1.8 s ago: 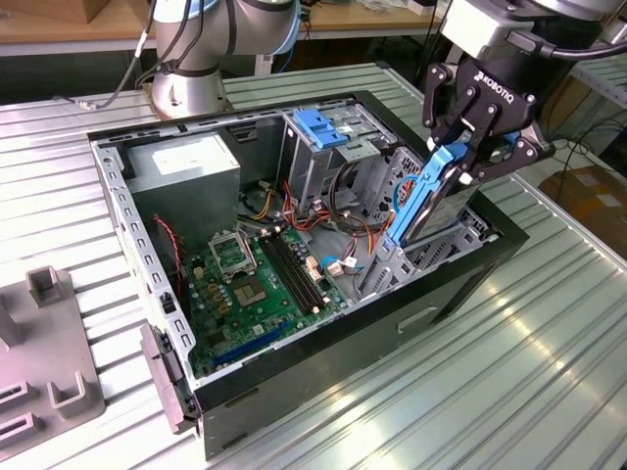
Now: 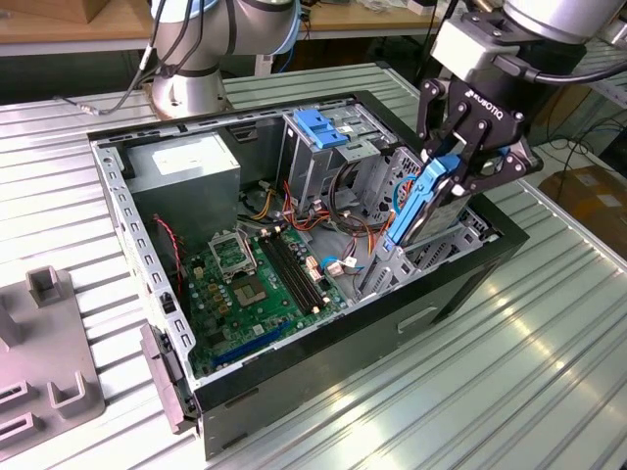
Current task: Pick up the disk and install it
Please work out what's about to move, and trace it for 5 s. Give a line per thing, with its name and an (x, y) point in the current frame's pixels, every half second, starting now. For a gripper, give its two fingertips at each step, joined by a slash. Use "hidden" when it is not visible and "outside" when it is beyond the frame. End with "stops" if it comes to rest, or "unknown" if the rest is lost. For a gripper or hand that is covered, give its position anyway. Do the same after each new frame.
hard disk in blue caddy: (443, 199) (439, 204) (436, 209) (432, 216) (429, 220) (427, 223) (419, 235) (410, 249) stops
gripper: (428, 181)/(444, 198) (426, 185)/(442, 202) (422, 192)/(437, 209) (417, 200)/(432, 217) (414, 205)/(429, 222) (414, 206)/(429, 223) (414, 206)/(429, 223) (412, 204)/(431, 225) (416, 209)/(426, 221) (421, 215)/(421, 215) (421, 215)/(421, 215)

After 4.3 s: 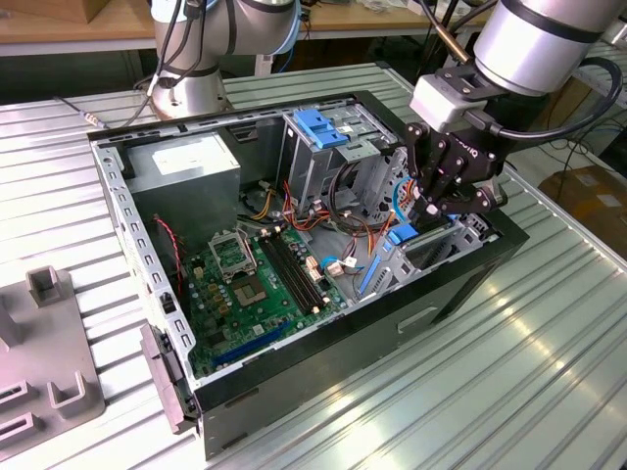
gripper: (419, 212)/(423, 217) (421, 215)/(421, 215) (421, 215)/(421, 215) (421, 215)/(421, 215) (423, 214)/(424, 214) (434, 210)/(434, 210) (446, 205)/(446, 205) (453, 202)/(453, 202) (453, 201)/(453, 202) (455, 200)/(456, 201) (457, 197)/(457, 197)

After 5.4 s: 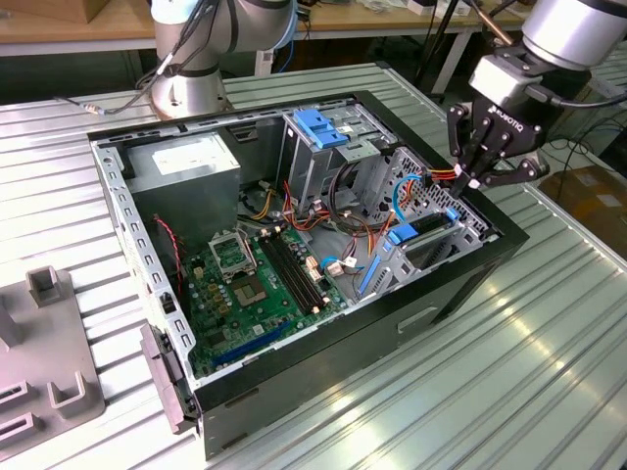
gripper: (459, 189)/(460, 189) (460, 184)/(460, 184) (460, 184)/(460, 184) (461, 184)/(461, 184) (461, 183)/(461, 184) (460, 181)/(460, 181) (458, 174)/(458, 174) (458, 166)/(458, 166) stops

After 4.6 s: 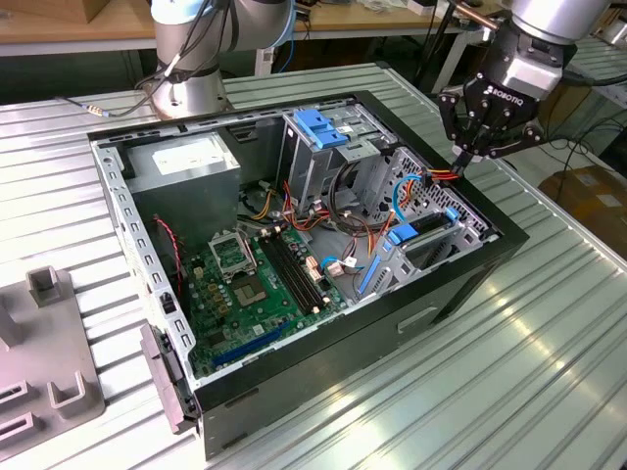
gripper: (457, 167)/(457, 167) (458, 167)/(458, 167) (460, 166)/(460, 167) (461, 166)/(461, 166) (460, 165)/(465, 167) (456, 164)/(471, 168) (456, 165)/(471, 168) (455, 166)/(470, 168) (453, 167)/(467, 168) (462, 162)/(467, 163) (463, 162)/(468, 163)

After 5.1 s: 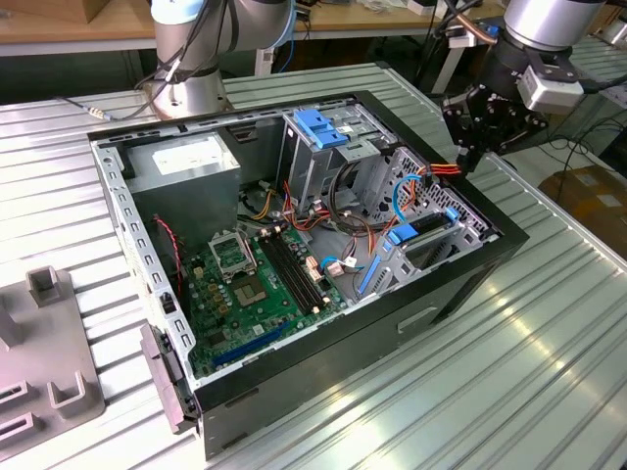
multicoloured power cable with connector: (431, 176) (430, 176) (426, 179) (423, 180) (423, 180) (421, 182) stops
gripper: (463, 162)/(468, 163) (461, 163)/(466, 164) (456, 165)/(461, 166) (452, 167)/(457, 168) (452, 168)/(457, 169) (449, 170)/(454, 171) (449, 171)/(454, 172) (450, 173)/(455, 174) stops

